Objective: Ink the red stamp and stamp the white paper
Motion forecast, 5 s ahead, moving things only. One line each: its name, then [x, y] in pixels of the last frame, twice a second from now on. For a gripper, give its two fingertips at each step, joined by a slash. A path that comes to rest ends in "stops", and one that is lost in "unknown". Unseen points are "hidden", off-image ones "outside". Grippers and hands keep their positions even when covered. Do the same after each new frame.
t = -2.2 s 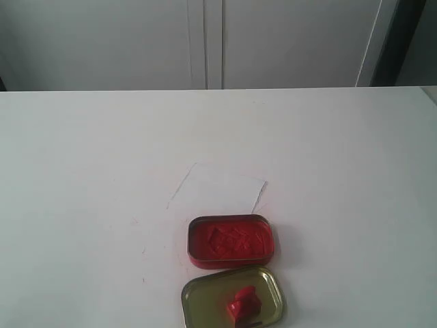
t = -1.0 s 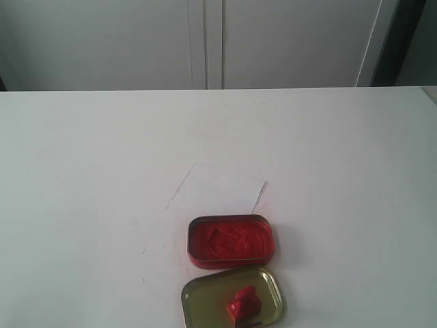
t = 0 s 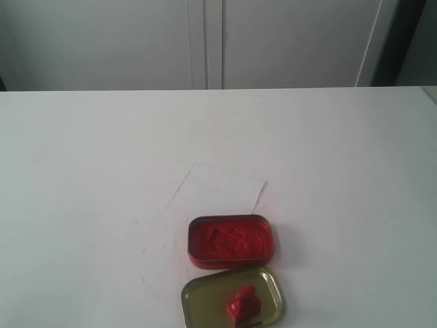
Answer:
black robot gripper: outside outside outside outside outside outside [395, 204]/[391, 160] [367, 221]/[342, 177] [330, 226]/[297, 187] [302, 244]/[264, 211] [290, 281]/[248, 255]

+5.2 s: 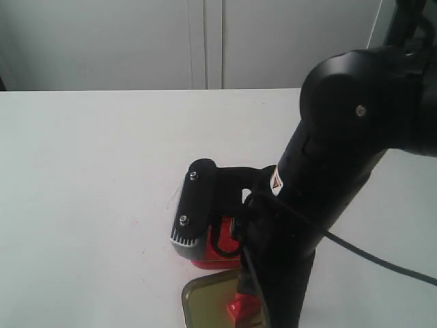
red stamp: [244, 305] [244, 305] [244, 305] [244, 305] [243, 304] [241, 288] [237, 243] [235, 213] [234, 227] [234, 240] [233, 243]
black robot gripper: [285, 296]/[242, 273] [274, 302]/[230, 284] [266, 303]/[233, 289] [257, 304]/[235, 294] [251, 303]/[237, 295] [248, 286]/[236, 279] [244, 241]/[232, 236] [240, 212]/[230, 206] [231, 227]/[238, 221] [231, 239]/[238, 233] [230, 241]/[237, 235]

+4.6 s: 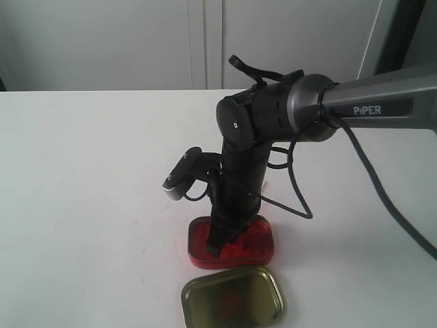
red stamp: [234, 243] [233, 243] [233, 243] [236, 240] [238, 235] [238, 234] [237, 231] [236, 228] [236, 226] [235, 224] [234, 214]
red ink pad tin: [231, 241] [231, 241] [231, 241] [234, 238] [236, 233] [237, 233] [235, 230] [234, 227] [233, 228] [232, 231] [233, 236]
black robot gripper: [231, 241]/[238, 235] [230, 241]/[237, 235] [230, 241]/[237, 235] [234, 238]/[240, 232] [235, 234]/[242, 228] [235, 233]/[242, 227] [234, 230]/[241, 223] [233, 226]/[240, 220] [232, 225]/[239, 219] [232, 223]/[239, 217] [231, 214]/[238, 208]

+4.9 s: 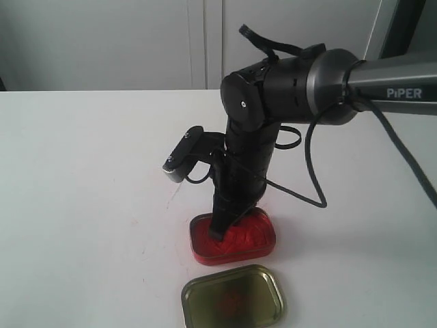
red stamp: [235, 217] [229, 199] [222, 180] [217, 172] [218, 181] [221, 185] [220, 185] [218, 184] stops
black robot gripper: [232, 217]/[239, 211] [226, 199]/[234, 193] [219, 180]/[226, 175] [214, 173]/[221, 168] [216, 181]/[222, 177] [218, 186]/[225, 181] [217, 185]/[224, 181] [215, 184]/[222, 179] stops

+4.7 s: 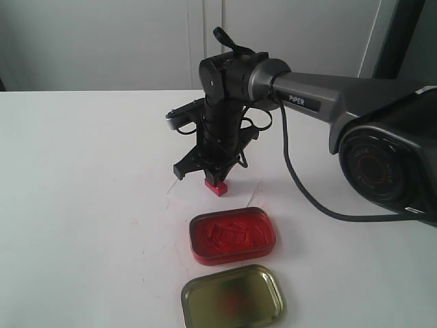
red stamp: [216, 183] [216, 183] [216, 183] [216, 183] [215, 183] [217, 174] [222, 155] [228, 135] [246, 150] [264, 165] [281, 180]
black robot gripper: [214, 184]/[221, 179] [214, 184]/[221, 179] [214, 184]/[220, 179] [213, 184]/[220, 179] [212, 183]/[219, 178] [214, 174]/[221, 170] [220, 155]/[226, 153] [226, 134]/[233, 135] [243, 147]/[250, 150] [261, 160]/[267, 166] [278, 174]/[284, 181]

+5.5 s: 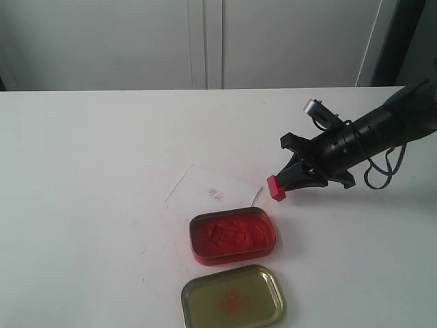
red stamp: [281, 187] [284, 190] [287, 192] [292, 194] stops
black robot gripper: [277, 180]/[284, 188] [280, 183]/[290, 192] [297, 180]/[312, 189] [349, 166]/[355, 173] outside outside outside outside outside outside outside

